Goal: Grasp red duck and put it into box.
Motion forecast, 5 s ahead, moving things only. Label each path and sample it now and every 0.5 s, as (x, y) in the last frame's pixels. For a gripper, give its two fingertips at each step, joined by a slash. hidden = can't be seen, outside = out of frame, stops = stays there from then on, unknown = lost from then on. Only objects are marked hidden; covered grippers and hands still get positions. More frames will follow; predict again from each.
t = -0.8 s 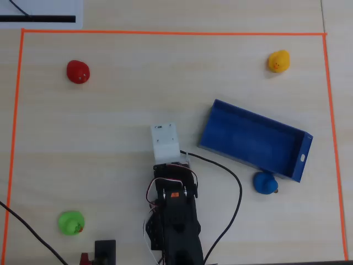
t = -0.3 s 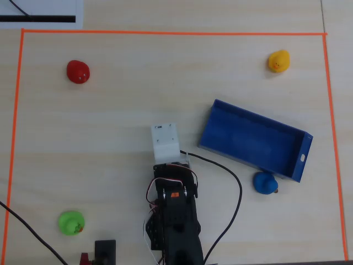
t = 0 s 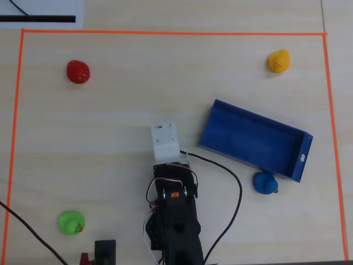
gripper: (171, 165)/(169, 165) (171, 165)/(169, 165) (171, 165)/(169, 165) (171, 165)/(169, 165) (170, 164)/(170, 164) (136, 107)/(131, 108) (110, 104)/(99, 108) (103, 80)/(90, 84) (96, 74)/(81, 79) (87, 67)/(73, 72) (84, 68)/(70, 73)

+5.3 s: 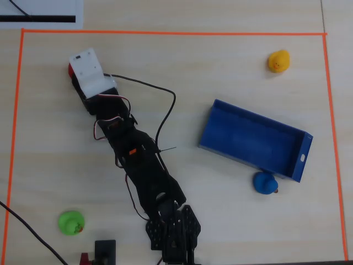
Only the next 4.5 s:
red duck: (79, 71) (100, 62) (162, 51) hidden hidden hidden (252, 149) stops
gripper: (84, 68)/(77, 70) (98, 59)/(94, 60) (217, 61)/(213, 59) (275, 139)/(273, 136) (268, 148)/(265, 141) (265, 141)/(260, 133) (194, 120)/(194, 120) (172, 162)/(172, 162) (172, 165)/(172, 165) (172, 165)/(164, 165)

